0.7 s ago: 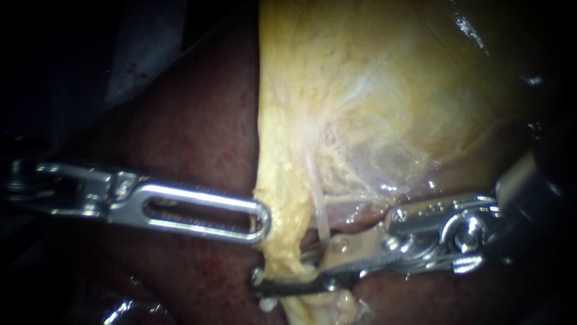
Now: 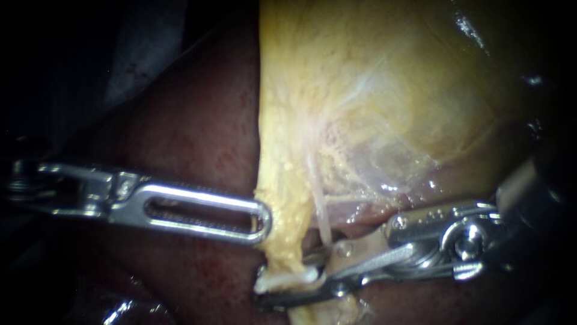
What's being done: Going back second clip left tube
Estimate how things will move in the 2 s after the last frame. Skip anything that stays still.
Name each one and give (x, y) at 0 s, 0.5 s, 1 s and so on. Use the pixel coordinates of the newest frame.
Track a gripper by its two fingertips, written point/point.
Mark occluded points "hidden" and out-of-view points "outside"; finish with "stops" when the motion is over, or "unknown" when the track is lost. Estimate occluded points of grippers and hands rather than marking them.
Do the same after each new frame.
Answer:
white surgical clip: (287, 280) (290, 279) (294, 278) (298, 277) (303, 276)
yellowish tube (cystic duct): (285, 231) (286, 231) (292, 230) (300, 229) (308, 228)
left gripper: (270, 218)/(267, 227) (270, 218)/(266, 227) (276, 216)/(273, 225) (287, 213)/(283, 222) (298, 210)/(294, 220)
right gripper: (257, 303)/(262, 268) (273, 305)/(280, 260) (309, 287)/(314, 237) (358, 256)/(359, 203) (408, 225)/(403, 168)

